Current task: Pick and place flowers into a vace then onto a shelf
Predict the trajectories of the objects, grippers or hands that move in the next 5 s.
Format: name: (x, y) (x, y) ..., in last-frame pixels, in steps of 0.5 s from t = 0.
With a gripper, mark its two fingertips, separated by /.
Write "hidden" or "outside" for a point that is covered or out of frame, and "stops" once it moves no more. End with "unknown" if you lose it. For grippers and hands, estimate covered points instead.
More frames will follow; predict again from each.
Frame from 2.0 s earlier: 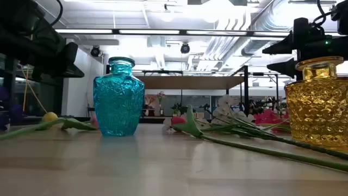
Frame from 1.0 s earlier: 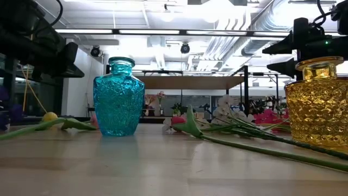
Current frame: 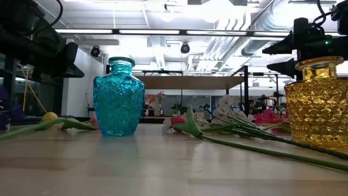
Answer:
robot's left gripper: (86, 76)/(88, 75) (86, 76)/(88, 75) (86, 76)/(88, 75) (86, 76)/(88, 75) (99, 48)/(100, 45) outside outside (100, 11)/(101, 8) (100, 11)/(101, 8) (99, 13)/(100, 10) (79, 29)/(80, 26)
robot's right gripper: (263, 52)/(266, 66) (263, 52)/(266, 66) (263, 52)/(266, 66) (263, 50)/(266, 66) (277, 17)/(274, 36) outside/(291, 12) outside outside outside outside outside

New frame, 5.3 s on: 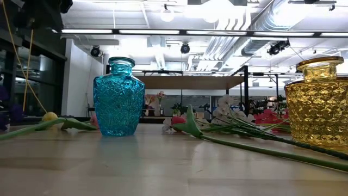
yellow tulip: (37, 124) (37, 124) (37, 124) (37, 124) (37, 124) (37, 124) (37, 124) (37, 124) (37, 125) (38, 117) (39, 96)
robot's left gripper: (66, 33)/(68, 30) (62, 43)/(66, 41) (60, 65)/(64, 65) (63, 70)/(67, 70) (47, 68)/(61, 69) (40, 105)/(59, 105) (38, 119)/(59, 117) (45, 128)/(65, 125) (47, 131)/(55, 130) (69, 122)/(71, 121) (69, 89)/(70, 89)

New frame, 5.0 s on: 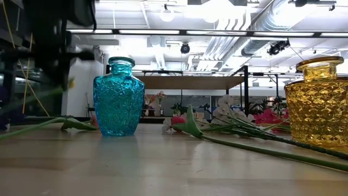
yellow tulip: (39, 96) (83, 20) (90, 6) (88, 7) (97, 8) (113, 10) (129, 11) (130, 14) (132, 16) (134, 21) (135, 26)
robot's left gripper: (69, 89)/(70, 89) (110, 15)/(111, 14) outside outside outside outside outside outside outside outside outside

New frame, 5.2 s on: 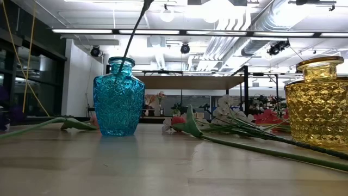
yellow tulip: (136, 28) (133, 44) (134, 52) stops
pink tulip: (54, 124) (54, 124) (54, 124) (54, 124) (54, 124) (54, 124) (54, 124) (54, 124) (54, 124) (50, 124) (58, 61)
robot's left gripper: (156, 0)/outside (154, 11)/(160, 7) (144, 22)/(158, 11) (128, 29)/(141, 17) (64, 30)/(77, 19) (49, 48)/(66, 44) (45, 75)/(66, 74) (33, 122)/(56, 120) (33, 142)/(51, 141) (45, 136)/(47, 135) (54, 70)/(56, 70)

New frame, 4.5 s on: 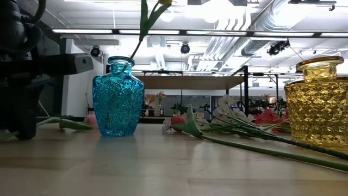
pink tulip: (50, 124) (58, 61) (88, 20) (124, 3) hidden hidden (119, 6) (128, 17) (127, 33) (127, 48) (126, 57)
robot's left gripper: (45, 136)/(47, 135) (54, 70)/(56, 70) (69, 6)/(70, 6) outside outside outside outside (137, 19)/(138, 19) (136, 30)/(137, 29) (137, 40)/(139, 39) (133, 47)/(141, 41)

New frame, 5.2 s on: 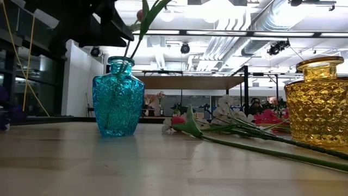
pink tulip: (126, 59) (126, 60) (126, 60) (126, 60) (126, 60) (126, 60) (126, 60) (126, 60) (125, 56) (123, 49) (122, 42)
robot's left gripper: (132, 44)/(140, 38) (130, 35)/(136, 30) (130, 37)/(134, 34) (128, 39)/(136, 34) (126, 40)/(138, 31) (127, 40)/(139, 34) (129, 33)/(139, 25) (133, 34)/(144, 27) (135, 41)/(146, 35) (137, 26)/(137, 25) (137, 25)/(138, 24)

